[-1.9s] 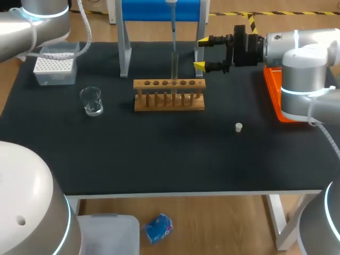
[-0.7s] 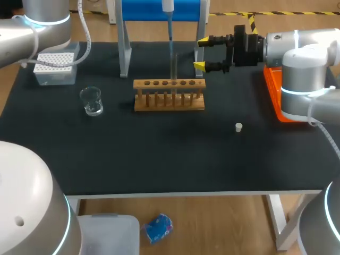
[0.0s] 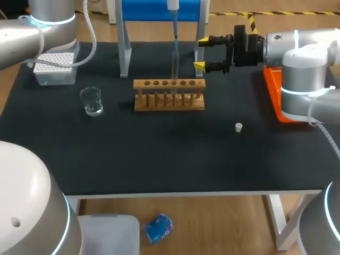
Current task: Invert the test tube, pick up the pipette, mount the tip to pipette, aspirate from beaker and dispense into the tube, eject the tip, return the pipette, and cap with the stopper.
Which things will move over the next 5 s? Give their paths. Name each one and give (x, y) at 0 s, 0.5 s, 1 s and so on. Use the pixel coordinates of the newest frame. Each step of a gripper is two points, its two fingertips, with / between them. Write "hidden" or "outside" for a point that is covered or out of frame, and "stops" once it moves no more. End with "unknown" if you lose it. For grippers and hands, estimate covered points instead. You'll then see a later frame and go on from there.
white pipette with blue tip: (174, 13) (171, 14) (169, 15) (171, 17) (171, 19) (172, 21) (172, 23) stops
robot's left gripper: outside outside outside outside outside outside outside outside/(178, 3) stops

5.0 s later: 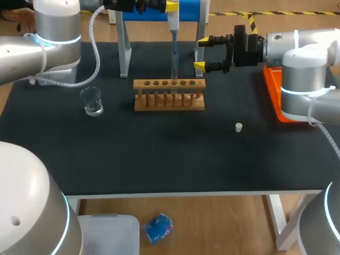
robot's right gripper: (192, 64)/(196, 45) (192, 64)/(196, 45) (192, 64)/(196, 45) (192, 64)/(196, 45) (197, 52)/(201, 32) (207, 5)/outside outside outside outside outside outside

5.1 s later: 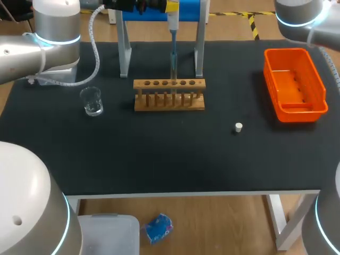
robot's right gripper: outside outside outside outside outside outside outside (201, 7)/outside (214, 56)/(220, 40) (201, 63)/(206, 46) (198, 63)/(202, 45)

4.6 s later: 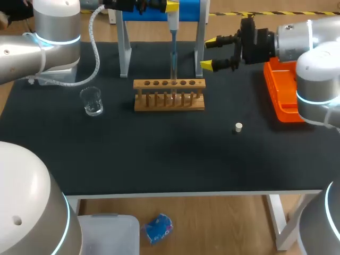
white pipette with blue tip: (173, 25) (173, 24) (173, 23) (173, 21) (173, 18) (173, 15) (173, 9) (162, 9) (146, 13) (139, 18) (139, 18)
robot's left gripper: outside/(179, 4) outside/(179, 4) outside/(178, 3) outside outside outside outside outside outside outside outside

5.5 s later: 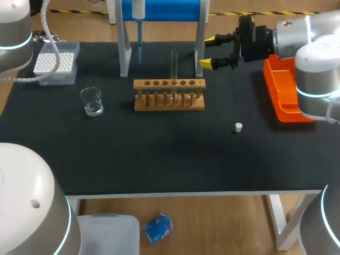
white pipette with blue tip: (139, 18) (139, 18) (146, 28) (155, 40) (162, 47) (168, 52) (175, 59) (183, 65) stops
robot's left gripper: outside outside outside/(146, 3) (161, 19)/(161, 25) (172, 32)/(172, 38) (173, 33)/(173, 39) (184, 46)/(183, 52) (190, 49)/(190, 55) stops
robot's right gripper: (198, 63)/(202, 45) (198, 63)/(202, 45) (199, 63)/(202, 45) (213, 77)/(213, 58) (215, 83)/(213, 60) (216, 83)/(214, 60) (216, 83)/(214, 60) (216, 83)/(213, 60) (200, 88)/(197, 64) (185, 83)/(185, 61) (177, 82)/(180, 60)

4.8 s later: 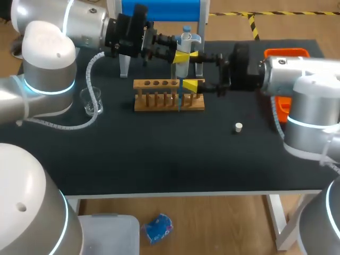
white pipette with blue tip: (183, 64) (183, 64) (183, 64) (190, 62) (201, 58) (213, 54) (265, 47) (311, 46) (327, 57) (326, 56) (325, 55)
robot's left gripper: (190, 49)/(190, 55) (190, 49)/(190, 55) (190, 49)/(190, 55) (190, 49)/(190, 55) (191, 43)/(189, 61) stops
robot's right gripper: (181, 81)/(182, 59) (172, 79)/(177, 57) (168, 77)/(176, 57) (173, 68)/(175, 62) (174, 68)/(177, 62) (201, 59)/(203, 53) (253, 51)/(253, 45) (299, 50)/(299, 44) (320, 55)/(320, 49) (320, 53)/(320, 48) (319, 52)/(319, 47)

